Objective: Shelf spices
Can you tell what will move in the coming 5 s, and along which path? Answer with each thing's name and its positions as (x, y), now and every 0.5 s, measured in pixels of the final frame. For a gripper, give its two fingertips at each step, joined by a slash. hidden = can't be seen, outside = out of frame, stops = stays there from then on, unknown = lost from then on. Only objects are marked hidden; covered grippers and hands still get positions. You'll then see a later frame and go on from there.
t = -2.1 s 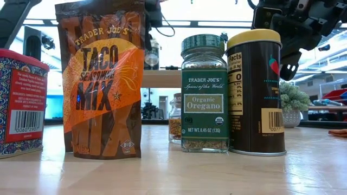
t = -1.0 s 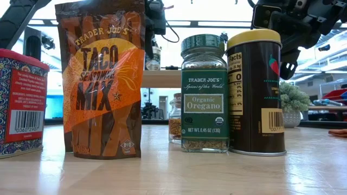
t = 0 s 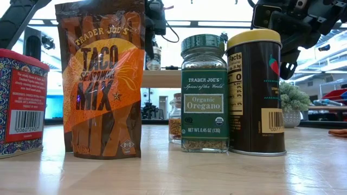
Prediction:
robot's left gripper: (153, 64)/(153, 59) (153, 65)/(152, 58) (155, 41)/(154, 30) (155, 3)/outside (112, 22)/(103, 0) (98, 44)/(86, 25) (104, 45)/(93, 26) (107, 40)/(96, 19) (110, 34)/(100, 13) (112, 30)/(102, 7) (116, 21)/outside
robot's right gripper: (252, 64)/(251, 65) (252, 64)/(252, 65) (252, 64)/(252, 65) (252, 64)/(252, 64) (236, 43)/(236, 43) outside (171, 16)/(171, 16) outside outside outside/(155, 1) outside/(120, 13)

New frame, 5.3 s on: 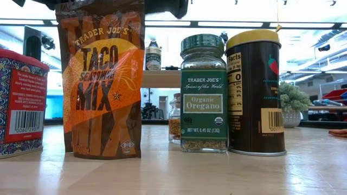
taco seasoning pouch: (101, 80) (103, 81) (118, 75) (179, 41) (241, 8) (249, 19) (244, 42) (240, 57) (238, 58) stops
robot's right gripper: outside/(111, 20) outside/(112, 36) (105, 22)/(106, 23) outside outside outside (239, 28)/(239, 28) (226, 46)/(226, 46) (231, 51)/(231, 51) stops

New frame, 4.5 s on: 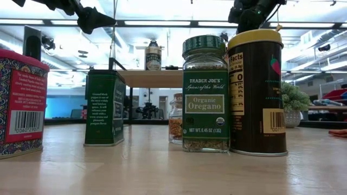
robot's right gripper: (233, 52)/(233, 52) (233, 51)/(233, 52) (234, 40)/(234, 42) (260, 18)/(259, 23) (284, 1)/(283, 5) (299, 1)/(297, 3) outside outside/(193, 8) (181, 33)/(181, 62) (195, 63)/(198, 82) (200, 66)/(201, 80)

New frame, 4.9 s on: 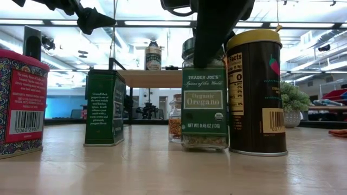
green oregano jar: (204, 93) (207, 51) (207, 13) (222, 15) (249, 40) (242, 50) (240, 54) stops
brown can with yellow lid: (256, 93) (262, 93) stops
robot's right gripper: (197, 67)/(200, 81) (197, 24)/(197, 41) outside outside/(234, 4) (249, 29)/(249, 35) (240, 47)/(239, 52) (240, 46)/(238, 52) (238, 42)/(236, 49) (245, 22)/(245, 31) outside/(260, 8) outside/(252, 6)

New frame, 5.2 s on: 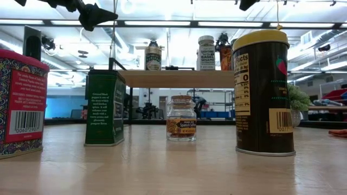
brown can with yellow lid: (264, 93) (264, 93) (264, 93) (264, 93) (265, 93) (263, 92) (259, 92) (254, 92) (254, 92) (255, 92) (258, 91)
corked glass saffron jar: (181, 119) (181, 119) (181, 119) (181, 119) (181, 119) (181, 119) (181, 119) (181, 119) (180, 118) (190, 120) (230, 126)
robot's right gripper: outside/(244, 9) outside outside/(222, 7) outside/(198, 18) (192, 88)/(182, 95) (177, 106)/(169, 111) (181, 110)/(174, 113) (165, 80)/(164, 91) (160, 80)/(176, 94) (165, 101)/(182, 109) (172, 99)/(187, 108)

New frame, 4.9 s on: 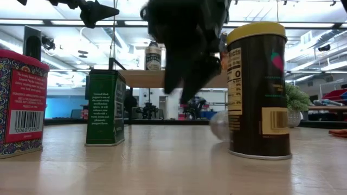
corked glass saffron jar: (227, 126) (239, 125) (242, 125) (239, 125) (237, 125) (235, 125) (235, 125) hidden hidden hidden (237, 124)
robot's right gripper: (168, 96)/(184, 106) (204, 83)/(215, 89) (267, 66)/(264, 66) outside (288, 109)/(267, 110) (243, 90)/(228, 99) (249, 135)/(234, 135) (227, 77)/(227, 83) (238, 73)/(243, 82) (237, 99)/(240, 107) (237, 86)/(239, 99)

